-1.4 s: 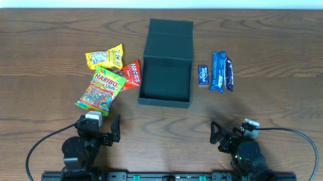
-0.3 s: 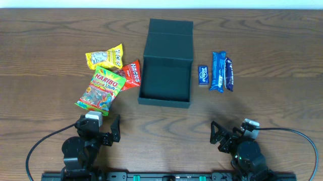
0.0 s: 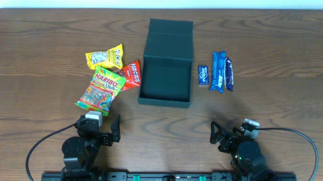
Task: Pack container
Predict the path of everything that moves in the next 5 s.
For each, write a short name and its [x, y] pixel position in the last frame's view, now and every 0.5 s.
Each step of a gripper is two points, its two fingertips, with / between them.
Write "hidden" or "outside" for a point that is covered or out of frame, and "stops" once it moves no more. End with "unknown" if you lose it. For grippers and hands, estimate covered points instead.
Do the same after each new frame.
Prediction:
left gripper: [82, 116]/[119, 115] [77, 107]/[115, 108] [71, 98]/[111, 100] [67, 84]/[108, 86] [73, 83]/[112, 84] [81, 87]/[114, 88] [85, 88]/[111, 88] [81, 83]/[105, 83] [71, 80]/[107, 80] [82, 84]/[112, 84] [84, 81]/[108, 81]

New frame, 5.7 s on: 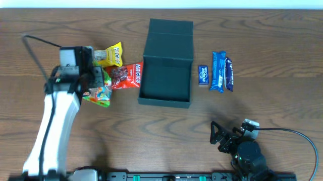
green Haribo candy bag: [97, 84] [124, 82] [145, 82] [166, 82] [166, 82] [166, 82] [168, 82] stops
left gripper: [87, 77]/[103, 77] [109, 74]/[126, 78] [124, 72]/[149, 78] [139, 70]/[172, 78] [115, 74]/[150, 84] [103, 78]/[135, 84] [112, 80]/[142, 86] [115, 82]/[142, 88] [131, 70]/[156, 79] [149, 73]/[168, 82] [166, 80]/[178, 89]

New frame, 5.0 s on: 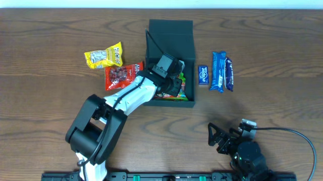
bright blue snack bar: [218, 72] [218, 72] [218, 72] [218, 72] [218, 72] [218, 72] [218, 72] [218, 72] [218, 72] [218, 72] [219, 65]
left gripper: [166, 80]/[178, 89] [163, 82]/[175, 88] [155, 76]/[168, 83] [145, 70]/[161, 77] [130, 71]/[154, 81] [108, 82]/[140, 91] [103, 81]/[137, 90] [110, 72]/[143, 82] stops
right gripper: [209, 123]/[231, 129] [209, 123]/[231, 129] [212, 118]/[232, 120] [214, 113]/[232, 109] [207, 94]/[230, 91] [205, 75]/[235, 73] [206, 68]/[236, 67] [207, 67]/[235, 67] [210, 70]/[230, 70] [212, 72]/[226, 73] [212, 67]/[226, 68]

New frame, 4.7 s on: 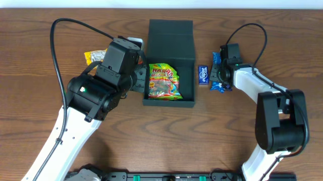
bright blue snack bar: [218, 72] [219, 60] [216, 53] [194, 68] [186, 80] stops
left gripper: [111, 71]/[143, 81] [111, 71]/[143, 81] [111, 72]/[143, 82] [108, 75]/[141, 84] [107, 76]/[140, 85] [103, 72]/[137, 80] [83, 51]/[120, 54] [85, 51]/[120, 52] [87, 50]/[120, 50] [89, 50]/[119, 49] [92, 51]/[118, 50]
right gripper: [212, 73]/[225, 74] [213, 63]/[227, 64] [209, 58]/[224, 58] [188, 70]/[202, 69] [180, 78]/[194, 76] [179, 75]/[198, 71] [194, 63]/[225, 63] [196, 62]/[227, 63] [198, 61]/[228, 64] stops

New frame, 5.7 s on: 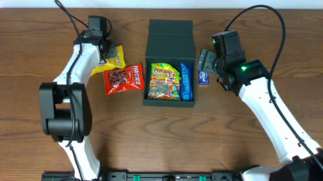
yellow Hacks candy bag: [107, 60] [107, 60] [107, 60] [106, 60] [107, 56] [114, 50] [126, 50] [144, 58] [161, 67] [167, 74] [166, 77]
left gripper: [96, 52]/[116, 50] [98, 66]/[115, 49] [99, 74]/[115, 48] [101, 73]/[114, 50] [103, 67]/[112, 48] [108, 62]/[117, 43] [118, 62]/[128, 43] [135, 70]/[146, 51] [153, 77]/[165, 59] [155, 82]/[177, 61] [128, 76]/[154, 53]
right gripper: [198, 61]/[230, 64] [198, 61]/[230, 64] [198, 61]/[230, 65] [198, 61]/[230, 65] [201, 61]/[232, 65] [208, 59]/[238, 67] [214, 58]/[243, 68] [219, 58]/[248, 70] [224, 58]/[252, 71] stops

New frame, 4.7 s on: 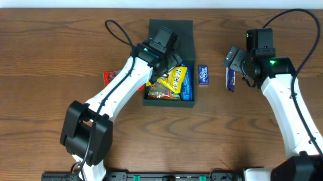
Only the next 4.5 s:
red Hacks candy bag: [124, 80] [124, 80] [124, 80] [124, 79] [125, 77] [134, 69] [164, 79] [168, 81] [168, 85] [168, 86]
left gripper: [152, 82]/[180, 60] [111, 72]/[136, 48] [106, 87]/[123, 57] [114, 89]/[125, 68] [117, 84]/[125, 65] [122, 81]/[129, 61] [151, 91]/[162, 71] [157, 95]/[167, 74] [157, 97]/[174, 70] [149, 93]/[175, 64]

